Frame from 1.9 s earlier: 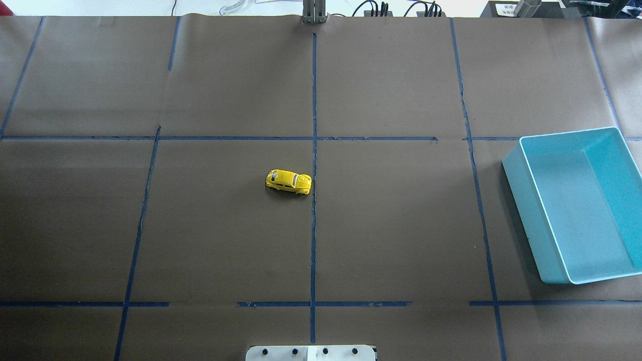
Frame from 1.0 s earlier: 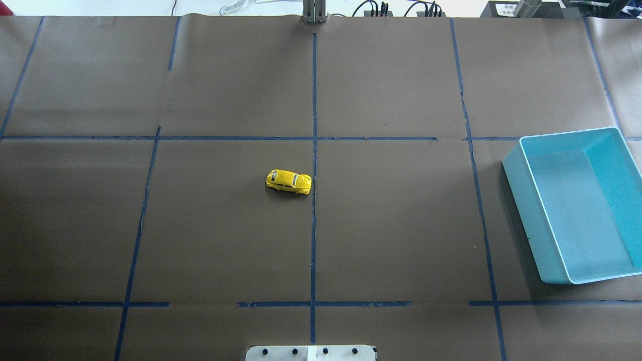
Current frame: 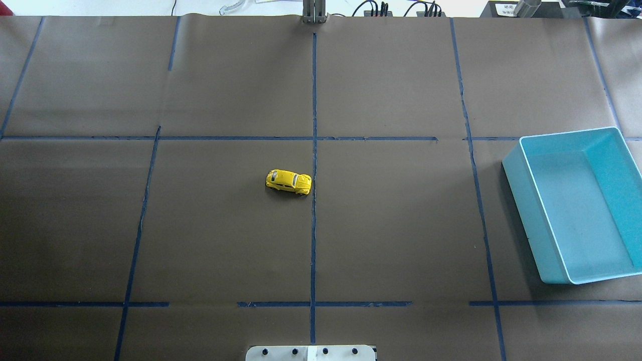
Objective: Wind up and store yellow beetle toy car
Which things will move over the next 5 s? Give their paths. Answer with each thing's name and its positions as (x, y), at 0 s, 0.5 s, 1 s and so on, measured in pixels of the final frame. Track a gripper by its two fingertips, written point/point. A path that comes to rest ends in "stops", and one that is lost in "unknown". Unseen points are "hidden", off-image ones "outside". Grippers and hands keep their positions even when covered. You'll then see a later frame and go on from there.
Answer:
robot's left gripper: outside (72, 145)/(96, 163) (180, 169)/(197, 195) (272, 190)/(287, 223) (320, 190)/(332, 226) (319, 160)/(310, 197) (306, 153)/(295, 187) (305, 166)/(294, 199) (306, 169)/(296, 199) (305, 176)/(299, 193) (314, 177)/(313, 197)

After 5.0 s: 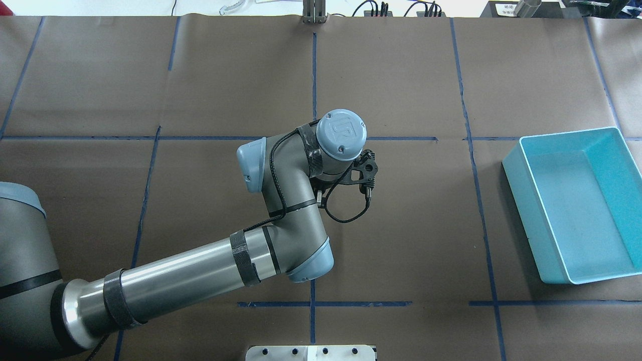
yellow beetle toy car: hidden (315, 187) (322, 189) (324, 192) (322, 193) (319, 193) (316, 193) (308, 194) (298, 195) (290, 196) (283, 197)
robot's left gripper: (314, 177)/(312, 197) (330, 179)/(330, 199) (337, 182)/(336, 201) (338, 183)/(337, 202) (336, 184)/(335, 203) (334, 184)/(333, 204) (330, 184)/(329, 203) (323, 185)/(321, 204) (314, 186)/(312, 205) (306, 188)/(304, 206) (297, 189)/(295, 208)

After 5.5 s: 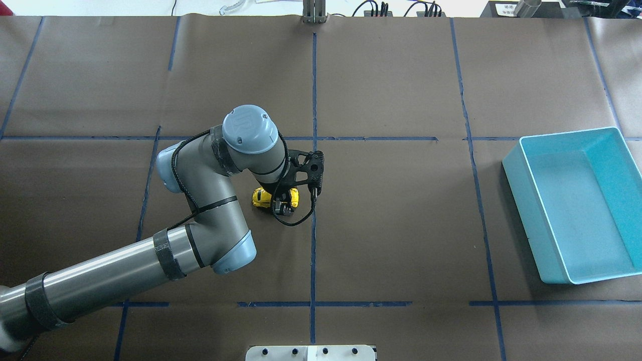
yellow beetle toy car: (276, 198) (333, 200) (390, 203) (438, 206) (485, 209) (492, 210) stops
robot's left gripper: (293, 190)/(290, 209) (292, 180)/(286, 213) (289, 174)/(283, 208) (274, 167)/(269, 201) (255, 155)/(252, 188) (202, 136)/(202, 166) (114, 109)/(121, 140) (13, 108)/(30, 134) outside outside outside
robot's right gripper: outside outside outside outside outside outside (596, 106)/(620, 82) (551, 147)/(567, 117) (511, 183)/(521, 148) (498, 213)/(496, 176) (505, 227)/(498, 190)

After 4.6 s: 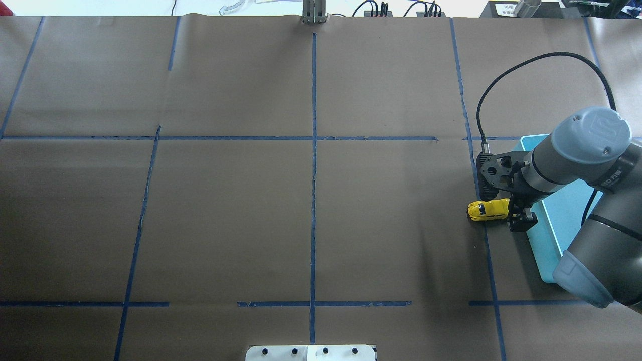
yellow beetle toy car: (492, 210) (492, 210) (492, 210) (492, 210) (492, 207) (492, 202) (536, 202) (589, 202) (590, 205) (577, 210) (574, 210)
robot's right gripper: (502, 219)/(497, 182) (503, 228)/(495, 191) (494, 225)/(486, 189) (495, 227)/(487, 191) (493, 223)/(487, 196) (488, 210)/(485, 192) (545, 193)/(540, 172) (603, 206)/(597, 186) (595, 213)/(589, 195) (579, 216)/(573, 199) (575, 219)/(566, 191)

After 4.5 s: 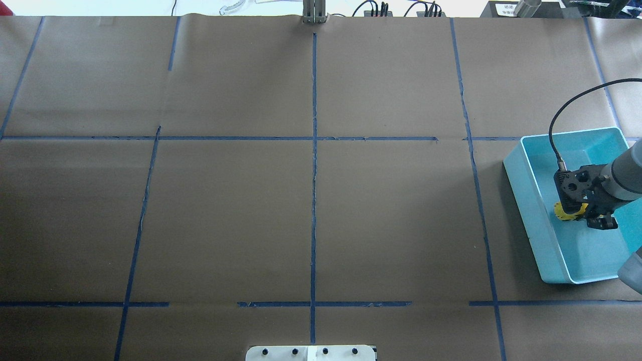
robot's right gripper: (579, 216)/(573, 198) (575, 219)/(566, 192) (594, 207)/(586, 169) outside outside outside outside outside outside stops

